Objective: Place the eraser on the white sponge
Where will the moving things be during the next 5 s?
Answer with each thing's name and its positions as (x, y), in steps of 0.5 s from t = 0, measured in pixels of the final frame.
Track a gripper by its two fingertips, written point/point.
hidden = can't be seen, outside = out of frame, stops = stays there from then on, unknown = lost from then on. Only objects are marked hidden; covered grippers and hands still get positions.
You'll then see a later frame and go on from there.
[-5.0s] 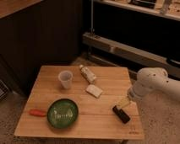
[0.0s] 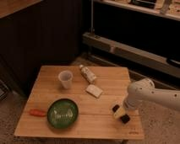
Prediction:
robot's right gripper: (116, 116)/(134, 106) (116, 116)/(134, 106) (116, 116)/(134, 106) (113, 116)/(131, 105) (112, 116)/(129, 106) (112, 116)/(129, 105) (112, 117)/(128, 106) (114, 116)/(126, 108) stops

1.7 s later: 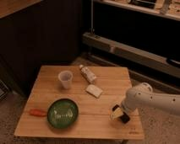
robot's right gripper: (113, 116)/(130, 105) (111, 116)/(129, 105) (112, 116)/(129, 106) (113, 116)/(127, 107) stops

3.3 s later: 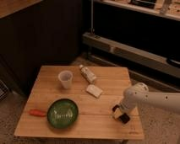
robot's right gripper: (114, 115)/(126, 107) (114, 115)/(126, 107) (114, 115)/(126, 107) (114, 115)/(126, 107) (114, 115)/(126, 107) (114, 115)/(127, 107) (113, 116)/(127, 106) (112, 116)/(128, 106) (116, 115)/(125, 109) (118, 113)/(124, 109) (117, 114)/(125, 109)

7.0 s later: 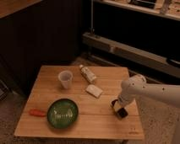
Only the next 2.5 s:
black eraser: (120, 109) (116, 103) (111, 99) (108, 95) (103, 92) (101, 91)
robot's right gripper: (118, 106)/(120, 105) (114, 101)/(117, 99) (110, 97)/(112, 95) (106, 93)/(108, 92) (102, 90)/(103, 88) (98, 89)/(99, 87)

